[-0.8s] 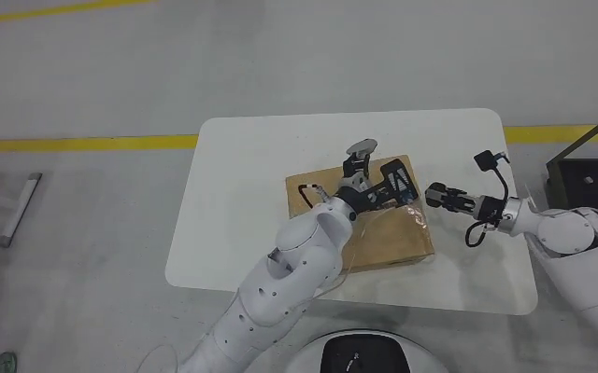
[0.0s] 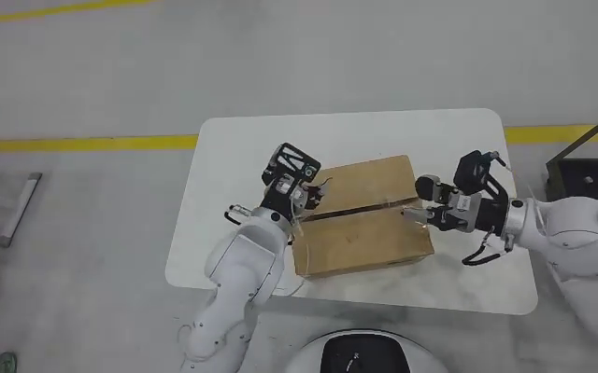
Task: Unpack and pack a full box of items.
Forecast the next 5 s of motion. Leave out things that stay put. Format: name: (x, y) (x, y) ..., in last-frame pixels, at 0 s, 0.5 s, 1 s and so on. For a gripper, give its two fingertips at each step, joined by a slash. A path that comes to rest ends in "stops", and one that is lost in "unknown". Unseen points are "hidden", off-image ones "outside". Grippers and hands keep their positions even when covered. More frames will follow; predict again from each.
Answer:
robot's left gripper: (275, 148)/(333, 184) (249, 163)/(308, 192) (252, 162)/(311, 191) (262, 166)/(318, 197) (283, 176)/(334, 211) (312, 187)/(341, 211) (335, 205)/(335, 205) (334, 208)/(335, 208) (334, 207)/(335, 208) (335, 207)/(339, 211) (305, 185)/(349, 225)
robot's right gripper: (402, 217)/(418, 184) (379, 234)/(411, 181) (374, 202)/(382, 189) (388, 189)/(389, 189) (394, 196)/(394, 196) (396, 199)/(396, 199) (394, 200)/(394, 200) (395, 201)/(398, 193) (419, 200)/(444, 163) (447, 173)/(463, 159) (407, 190)/(408, 189)

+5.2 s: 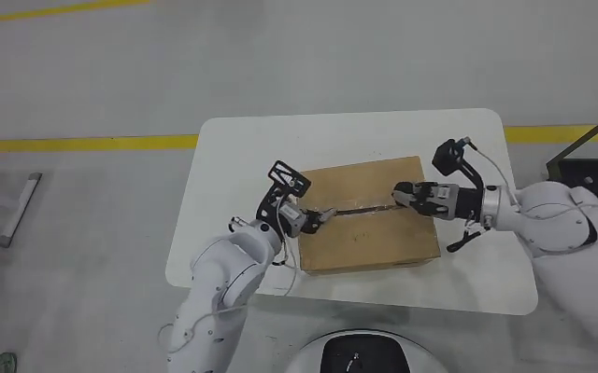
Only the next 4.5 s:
brown cardboard box: (365, 215) (365, 215) (365, 215) (365, 215) (364, 216) (354, 217) (345, 217) (338, 218) stops
robot's left gripper: (288, 178)/(338, 215) (259, 174)/(316, 199) (267, 173)/(323, 201) (277, 170)/(331, 200) (281, 168)/(334, 199) (277, 165)/(330, 195) (268, 166)/(323, 195) (221, 154)/(288, 175) (225, 151)/(291, 174) (199, 174)/(268, 189)
robot's right gripper: (391, 195)/(391, 195) (338, 212)/(338, 212) (351, 206)/(352, 206) (383, 199)/(383, 199) (415, 185)/(416, 185) (442, 203)/(442, 203) (398, 223)/(398, 223) (447, 155)/(447, 155) (451, 157)/(451, 157) (497, 179)/(498, 178)

